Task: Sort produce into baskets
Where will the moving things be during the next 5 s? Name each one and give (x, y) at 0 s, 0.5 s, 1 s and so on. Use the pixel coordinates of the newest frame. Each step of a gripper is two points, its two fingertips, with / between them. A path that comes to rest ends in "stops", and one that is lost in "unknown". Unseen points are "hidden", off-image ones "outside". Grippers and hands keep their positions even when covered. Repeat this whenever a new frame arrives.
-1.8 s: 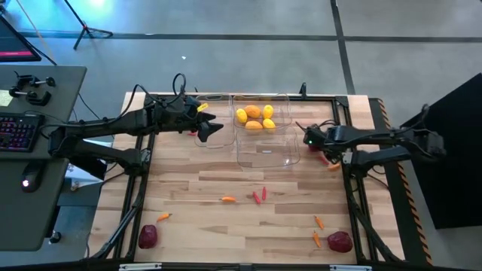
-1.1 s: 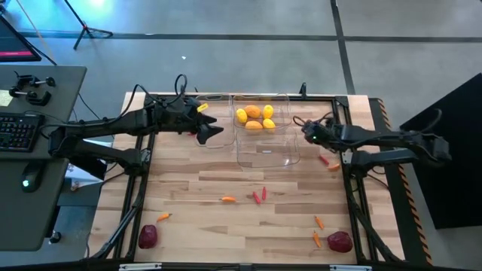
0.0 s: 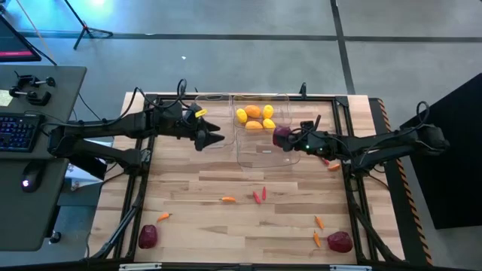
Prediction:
dark red onion: (282, 137) (269, 145) (257, 153) (249, 157) stops
dark red onion: (340, 242) (340, 242) (340, 242) (340, 242) (340, 242) (341, 242) (348, 250) hidden hidden (273, 137) (269, 143)
robot's left gripper: (220, 129)/(224, 137) (222, 127)/(224, 135) (220, 118)/(221, 127) (220, 117)/(221, 126) (220, 118)/(221, 127) (220, 118)/(221, 128) (220, 118)/(221, 128) (220, 118)/(221, 127) (217, 114)/(219, 126) (216, 122)/(218, 132) (215, 125)/(218, 133)
robot's right gripper: (274, 135)/(281, 133) (282, 120)/(286, 118) (288, 119)/(286, 113) (296, 183)/(307, 173) (328, 236)/(336, 219) (337, 247)/(343, 229) (345, 261)/(349, 242) (343, 253)/(346, 238) (289, 183)/(298, 173) (269, 130)/(283, 124) (267, 136)/(282, 127)

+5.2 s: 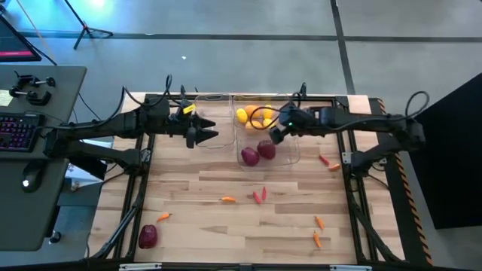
robot's left gripper: (215, 125)/(218, 133) (215, 124)/(219, 131) (174, 115)/(187, 120) (174, 117)/(187, 121) (175, 116)/(188, 120) (180, 114)/(190, 122) (179, 115)/(184, 126) (180, 114)/(183, 126) (179, 117)/(183, 129) (174, 104)/(182, 113) (203, 102)/(209, 108)
robot's right gripper: (270, 129)/(285, 120) (274, 125)/(289, 115) (276, 121)/(291, 111) (276, 120)/(291, 111) (275, 121)/(290, 113) (275, 121)/(290, 113) (275, 121)/(290, 113) (275, 120)/(291, 112) (275, 120)/(291, 112) (276, 119)/(292, 111) (279, 121)/(295, 114)

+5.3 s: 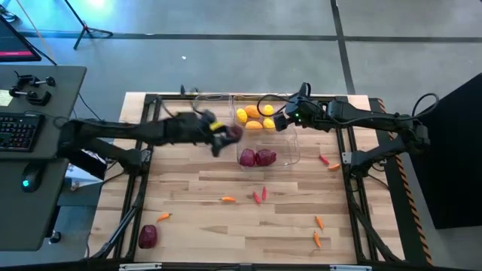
dark red onion: (234, 133) (245, 137) (255, 141) stops
dark red onion: (148, 236) (148, 236) (148, 236) (148, 236) (148, 236) (148, 237) (148, 238) (160, 241) (205, 195) (247, 150) (264, 142)
robot's left gripper: (231, 129)/(236, 137) (249, 132)/(254, 142) (248, 123)/(255, 136) (209, 149)/(215, 164) (149, 209)/(158, 226) (137, 229)/(150, 245) (138, 233)/(155, 244) (150, 239)/(162, 249) (198, 193)/(210, 198) (250, 136)/(258, 143) (274, 136)/(279, 146)
robot's right gripper: (276, 115)/(292, 109) (275, 109)/(292, 103) (276, 109)/(292, 103) (279, 112)/(295, 106) (281, 111)/(298, 105) (283, 114)/(300, 106) (287, 119)/(303, 109) (287, 119)/(303, 109) (286, 118)/(303, 109) (286, 115)/(304, 109) (292, 107)/(309, 104)

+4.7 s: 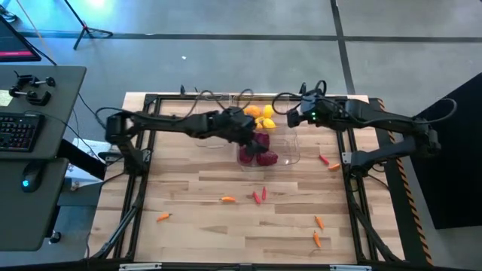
dark red onion: (260, 141) (267, 143) (273, 144) (278, 142) stops
orange chili pepper: (319, 222) (319, 222) (319, 222) (319, 222) (319, 222) (319, 222) hidden hidden hidden hidden (221, 129)
robot's left gripper: (262, 140)/(267, 149) (275, 132)/(280, 142) (275, 126)/(281, 139) (250, 129)/(254, 145) (238, 127)/(244, 141) (232, 114)/(238, 130) (230, 113)/(230, 130) (201, 91)/(198, 107) (209, 98)/(205, 112) stops
robot's right gripper: (288, 112)/(305, 107) (292, 108)/(310, 104) (294, 106)/(311, 102) (291, 150)/(306, 142) (307, 212)/(323, 208) (311, 225)/(325, 221) (319, 220)/(324, 219) (277, 187)/(278, 187) (225, 135)/(226, 135) (216, 123)/(220, 117) (250, 154)/(252, 143)

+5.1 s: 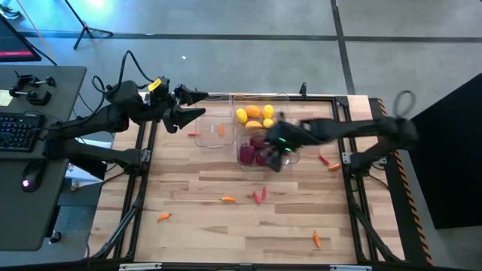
red chili pepper: (264, 193) (264, 193) (264, 193) hidden hidden hidden hidden (229, 138) stops
robot's right gripper: (261, 157)/(265, 147) (295, 210)/(302, 204) (267, 197)/(276, 194) (260, 195)/(269, 192) (270, 190)/(271, 190) (242, 144)/(242, 144) (221, 122)/(225, 117) (267, 118)/(274, 111) (321, 145)/(331, 144) (321, 155)/(330, 152) (320, 163)/(328, 159)

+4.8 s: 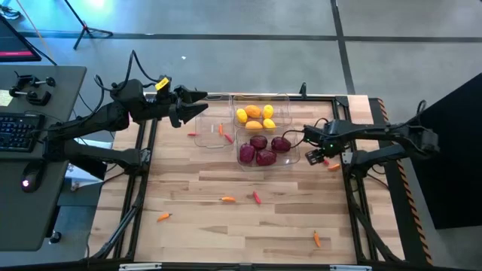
red chili pepper: (324, 160) hidden hidden hidden (223, 128) (209, 149) stops
robot's left gripper: (207, 94)/(208, 105) (207, 94)/(208, 104) (207, 93)/(208, 103) (206, 92)/(208, 102) (206, 92)/(208, 102) (196, 97)/(201, 108) (171, 122)/(183, 136) (179, 135)/(187, 148) (180, 127)/(187, 141) (186, 126)/(190, 141) (189, 125)/(192, 140)
robot's right gripper: (319, 159)/(328, 156) (321, 164)/(328, 161) (319, 138)/(320, 138) (268, 113)/(269, 113) (221, 120)/(223, 119) (233, 102)/(239, 96) (265, 118)/(271, 113) stops

